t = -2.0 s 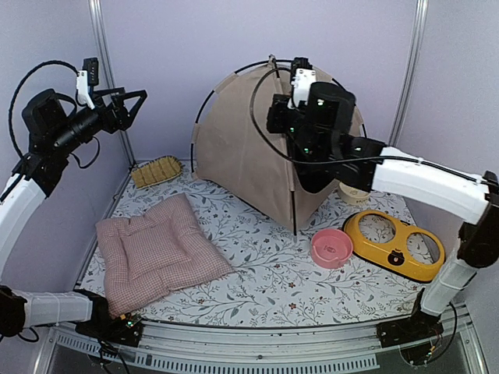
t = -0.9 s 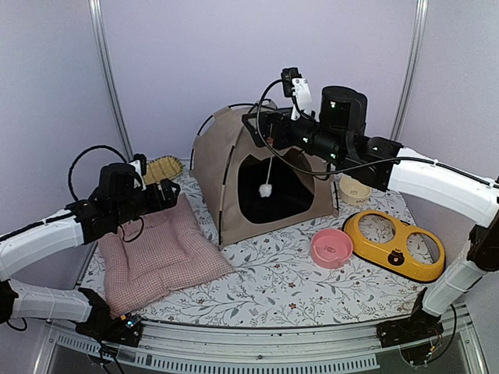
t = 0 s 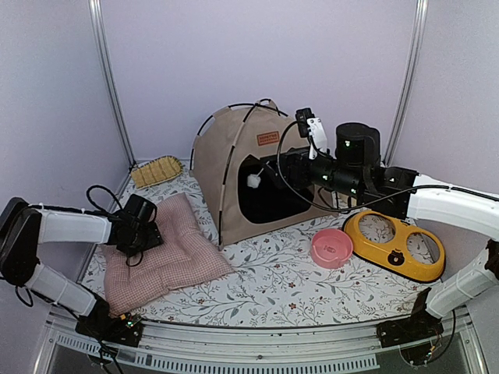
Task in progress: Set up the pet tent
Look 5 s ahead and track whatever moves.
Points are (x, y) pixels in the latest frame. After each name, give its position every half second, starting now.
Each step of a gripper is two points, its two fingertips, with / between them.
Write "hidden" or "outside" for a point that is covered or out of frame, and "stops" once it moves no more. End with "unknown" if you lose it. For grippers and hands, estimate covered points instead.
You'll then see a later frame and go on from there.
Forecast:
pink checkered cushion: (157, 252) (158, 244) (150, 188) (180, 157) (221, 144) (243, 148) (263, 142) (285, 134) (312, 135) (318, 160) (306, 198)
robot's left gripper: (138, 246)/(157, 238) (146, 225)/(146, 225) (134, 169)/(135, 169) (166, 123)/(166, 124) (228, 96)/(228, 97) (261, 114)/(261, 114) (282, 106)/(282, 106) (299, 106)/(298, 107) (285, 101)/(294, 108) (228, 118)/(248, 121) (217, 162)/(238, 168)
robot's right gripper: (261, 161)/(290, 154) (261, 162)/(289, 155) (271, 141)/(298, 136) (299, 132)/(317, 126) (309, 145)/(309, 128) (293, 147)/(289, 123) (289, 151)/(281, 122) (288, 126)/(288, 122) (329, 121)/(329, 121) (335, 160)/(337, 160) (320, 189)/(321, 189)

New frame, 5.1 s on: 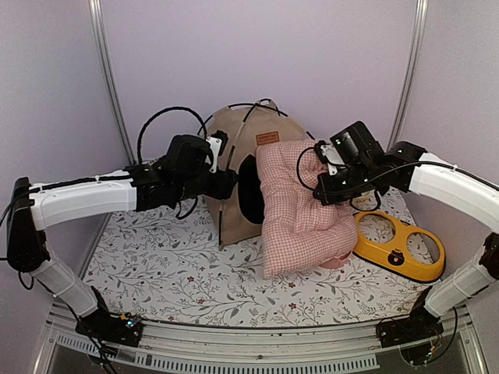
beige pet tent: (261, 175) (259, 175) (256, 176) (245, 176) (242, 178) stops
pink checkered cushion: (302, 209) (285, 214) (267, 219) (258, 230) (255, 231) (252, 232) (252, 233) (248, 234) (245, 236) (248, 237) (250, 232)
robot's left gripper: (215, 171)/(236, 177) (220, 177)/(232, 181) (230, 186)/(231, 186) (226, 193)/(227, 194) (213, 197)/(214, 198) (208, 196)/(209, 197) (210, 197)/(211, 197) (203, 194)/(204, 195) (197, 192)/(198, 192) (199, 194)/(200, 194) (202, 197)/(203, 197)
robot's right gripper: (316, 194)/(317, 194) (296, 207)/(297, 206) (269, 192)/(270, 191) (251, 212)/(252, 211) (239, 214)/(257, 209) (250, 194)/(271, 189) (245, 206)/(260, 203) (241, 202)/(265, 197) (239, 208)/(265, 202) (231, 230)/(258, 224) (241, 223)/(245, 222)

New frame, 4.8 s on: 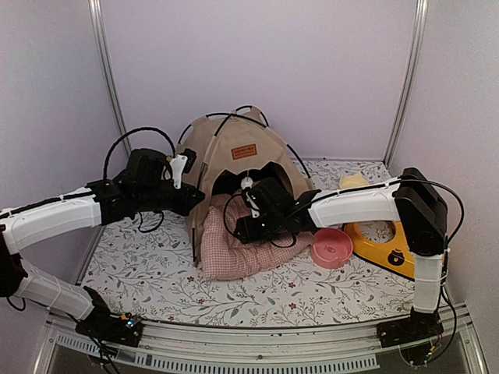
beige pet tent: (241, 181) (239, 182) (232, 185) stops
pink checkered cushion: (250, 237) (248, 224) (246, 214) (246, 218) (246, 222) (246, 222) (246, 221) (247, 216) (253, 205) (251, 207) (251, 210)
robot's left gripper: (201, 196)/(202, 196) (204, 198)/(205, 199) (208, 201)/(209, 202) (205, 202)/(206, 202) (204, 201)/(205, 202) (205, 202)/(205, 202) (206, 202)/(207, 203) (208, 204)/(209, 204) (216, 208)/(216, 209) (205, 202)/(206, 203) (204, 203)/(205, 203)
robot's right gripper: (236, 234)/(253, 230) (244, 200)/(244, 200) (246, 198)/(246, 198) (238, 202)/(257, 198) (226, 216)/(249, 210) (231, 239)/(254, 233) (215, 242)/(237, 235) (227, 227)/(228, 227) (226, 198)/(227, 198) (220, 238)/(231, 234) (233, 203)/(254, 197)

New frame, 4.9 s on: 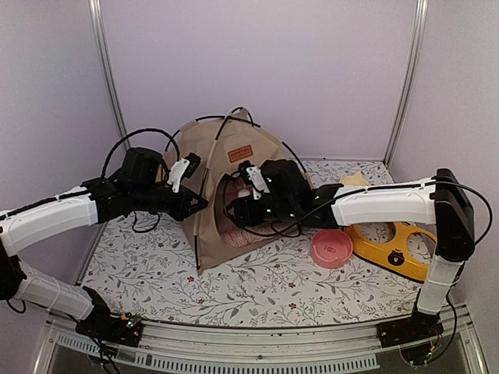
beige pet tent: (234, 188) (234, 188) (235, 188) (235, 187) (234, 187) (232, 185) (233, 185) (233, 183) (239, 178) (226, 176) (205, 175)
pink checkered cushion: (251, 210) (251, 210) (250, 208) (246, 207) (242, 208) (241, 206) (240, 206) (238, 204) (243, 199) (229, 195) (205, 193)
robot's left gripper: (205, 203)/(205, 204) (204, 203)/(205, 204) (210, 205)/(211, 206) (219, 210)/(219, 210) (206, 201)/(207, 202) (204, 201)/(205, 201) (202, 201)/(203, 201) (197, 194)/(198, 194) (204, 183)/(205, 184) (207, 178)/(208, 178) (157, 180)/(158, 180)
robot's right gripper: (226, 212)/(245, 206) (270, 202)/(293, 199) (277, 215)/(286, 213) (264, 201)/(265, 201) (266, 204)/(281, 200) (256, 194)/(280, 187) (259, 205)/(269, 202) (257, 213)/(272, 209) (243, 208)/(263, 202) (242, 194)/(265, 187) (247, 184)/(271, 177)

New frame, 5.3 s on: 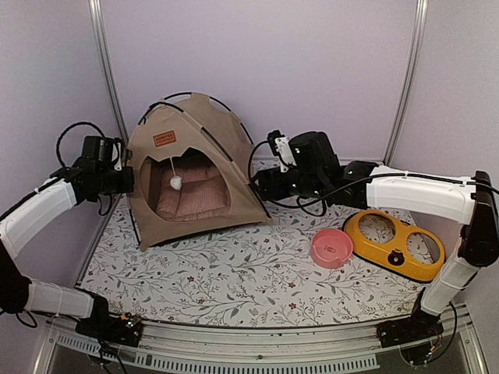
beige pet tent: (193, 175) (197, 176) (199, 178) (201, 182) stops
pink checkered cushion: (192, 192) (194, 195) (196, 198) (198, 202) stops
pink pet bowl: (331, 248) (331, 248) (331, 248) (331, 248) (331, 248) (331, 248) (316, 255) (297, 263) (294, 266) stops
yellow double bowl holder: (394, 245) (394, 245) (394, 245) (394, 245) (394, 245) (394, 245) (375, 241) (350, 236) (346, 236) stops
robot's left gripper: (128, 180)/(129, 180) (131, 171)/(132, 171) (132, 170)/(148, 169) (121, 152)/(148, 151) (154, 142)/(178, 151) (189, 155)/(211, 170) (192, 162)/(215, 177) (195, 164)/(219, 179) (196, 164)/(219, 179) (198, 165)/(222, 180) (200, 166)/(224, 181)
robot's right gripper: (252, 182)/(277, 175) (256, 184)/(282, 178) (272, 190)/(300, 185) (283, 185)/(312, 183) (329, 192)/(354, 203) (345, 210)/(367, 225) (319, 213)/(341, 224) (279, 225)/(303, 230) (271, 232)/(295, 234) (274, 232)/(299, 234) (277, 225)/(302, 227)

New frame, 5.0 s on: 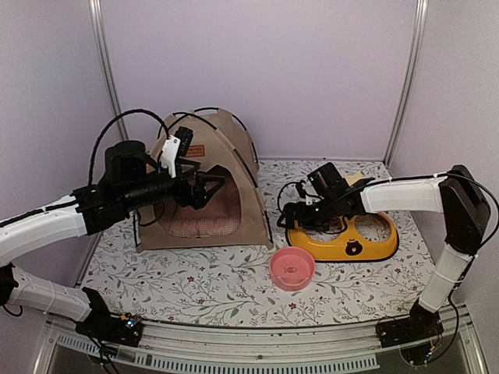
pink pet bowl: (292, 268) (292, 268) (292, 268) (292, 268) (292, 268) (297, 261) (315, 230) (320, 221) stops
robot's right gripper: (277, 225)/(302, 227) (283, 218)/(310, 220) (291, 257)/(320, 254) (299, 267)/(323, 266) (304, 269)/(314, 269) (309, 263)/(311, 263) (331, 229)/(333, 229) (338, 220)/(340, 220) (337, 219)/(339, 219) (335, 217)/(343, 218) (333, 209)/(345, 211)

